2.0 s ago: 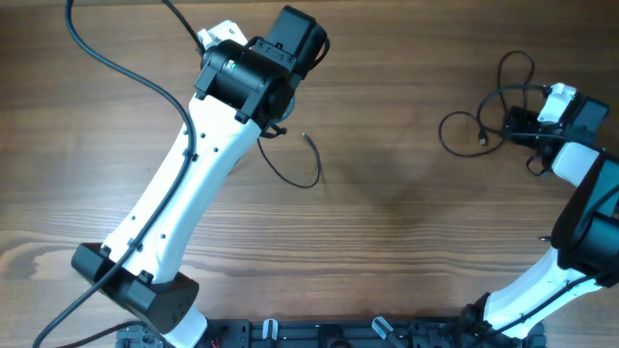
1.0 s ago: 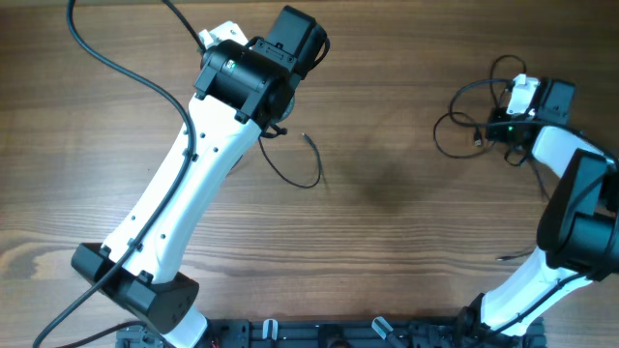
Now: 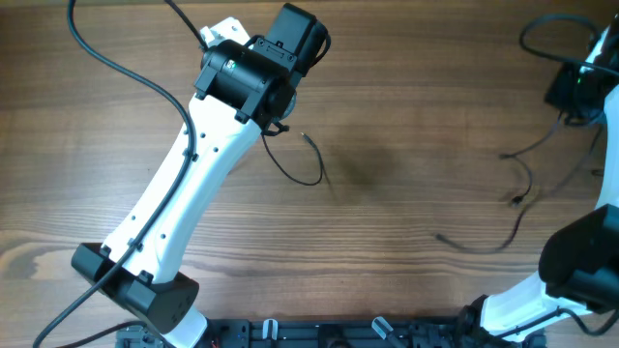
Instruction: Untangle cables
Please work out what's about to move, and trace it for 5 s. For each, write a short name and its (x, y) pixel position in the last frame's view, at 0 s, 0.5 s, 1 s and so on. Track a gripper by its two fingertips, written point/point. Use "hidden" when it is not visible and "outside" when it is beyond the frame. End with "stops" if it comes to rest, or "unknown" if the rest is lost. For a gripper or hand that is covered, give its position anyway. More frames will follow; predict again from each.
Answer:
thin black cable: (530, 184) (490, 101) (454, 26) (480, 50) (508, 102) (496, 152) (457, 121) (444, 109) (425, 112) (417, 116) (419, 115)
robot's right gripper: (563, 103)/(563, 104) (463, 91)/(464, 91) outside (519, 10)/(520, 10) outside (521, 105)/(521, 105) (493, 24)/(493, 24) (482, 79)/(482, 79) (442, 121)/(448, 122) (423, 129)/(457, 155) (412, 133)/(451, 143)

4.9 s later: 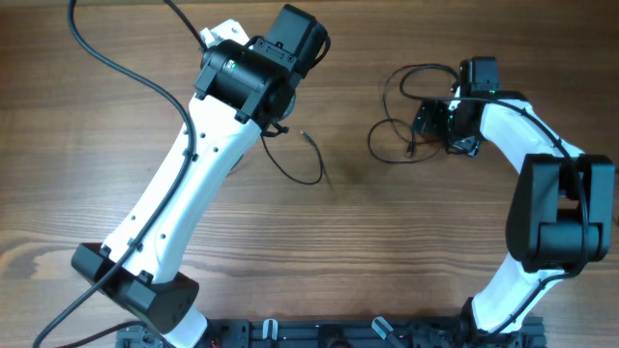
thin black cable: (417, 116) (423, 114) (417, 112) (460, 96) (496, 84) (529, 77) (531, 84) stops
black USB cable: (274, 153) (274, 153) (272, 154) (274, 152) (276, 150) (276, 150) (277, 149) (277, 149) (304, 158) (338, 170) (364, 181)
robot's left gripper: (244, 93)/(244, 93) (244, 93)/(244, 93) (241, 98)/(241, 98) (246, 89)/(246, 89) (247, 87)/(247, 87) (247, 86)/(248, 86) (251, 85)/(251, 85) (250, 85)/(252, 84) (254, 76)/(255, 76) (351, 132)/(351, 133) (353, 108)/(354, 109)
robot's right gripper: (414, 126)/(451, 143) (414, 138)/(449, 143) (438, 136)/(438, 136) (512, 95)/(513, 95) (567, 72)/(567, 72) outside (554, 56)/(568, 70) (560, 24)/(600, 55) (469, 72)/(511, 102) (462, 81)/(508, 107) (461, 89)/(509, 114)

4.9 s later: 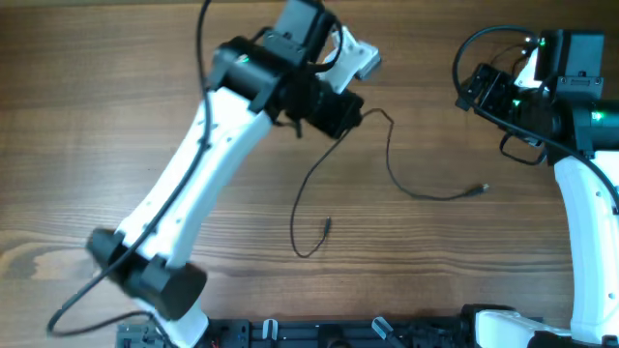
black USB cable: (366, 180) (360, 184) (360, 184) (360, 184) (360, 184) (359, 183) (359, 183) (349, 181) (303, 220) (251, 252) (251, 252)
robot's left gripper: (358, 120)/(358, 120) (300, 98)/(350, 89) (237, 103)/(285, 84) (237, 104)/(285, 85) (230, 104)/(280, 89) (176, 105)/(222, 77) stops
robot's right gripper: (461, 87)/(509, 112) (445, 116)/(493, 135) (432, 174)/(458, 212) (459, 184)/(471, 202) (446, 171)/(447, 172) (450, 161)/(484, 175) (454, 166)/(456, 167) (428, 149)/(431, 150) (344, 175)/(346, 174) (303, 216)/(330, 199) (274, 254)/(292, 220)

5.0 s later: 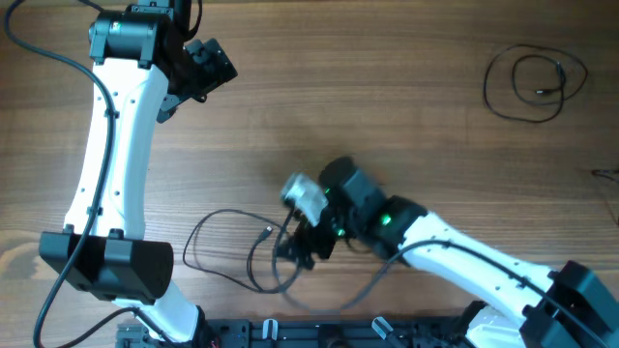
black USB cable: (251, 252) (251, 252) (251, 252) (251, 251) (284, 217) (317, 182) (387, 155) (573, 198) (542, 186) (536, 191) (529, 195)
robot's right gripper: (274, 254)/(292, 220) (238, 280)/(249, 244) (229, 285)/(247, 254) (234, 269)/(241, 261) (275, 189)/(275, 189) (388, 155)/(389, 155) (471, 131)/(471, 131) (609, 155)/(610, 155) (578, 143)/(579, 143) (571, 165)/(571, 166) (491, 185)/(492, 186)

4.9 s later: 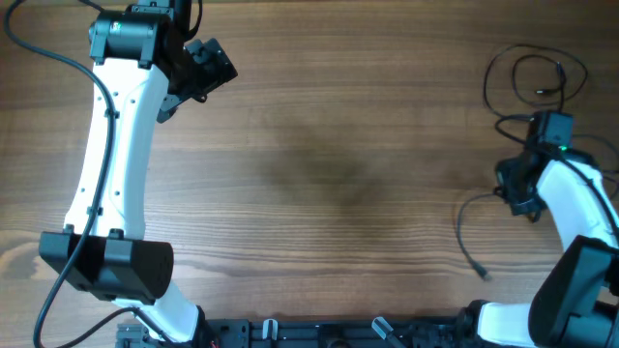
black USB cable: (532, 195) (517, 193) (502, 190) (493, 189) (493, 189) (493, 188) (497, 185) (505, 179) stops
robot's right gripper: (509, 192)/(509, 192) (455, 176)/(457, 178) (447, 154)/(484, 184) (449, 199)/(479, 219) (444, 215)/(447, 263) (439, 223)/(432, 242) (444, 229)/(444, 229) (505, 207)/(505, 207) (493, 147)/(515, 188) (531, 126)/(570, 158) (531, 154)/(580, 178)

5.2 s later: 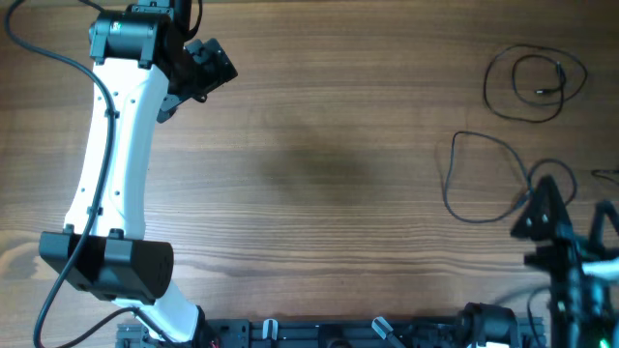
robot's right gripper: (547, 178)/(604, 200) (560, 197)/(617, 220) (559, 217)/(579, 258) (527, 208)/(574, 237) (485, 178)/(534, 189) (473, 170)/(521, 174) (460, 173)/(505, 178) (449, 177)/(501, 175) stops

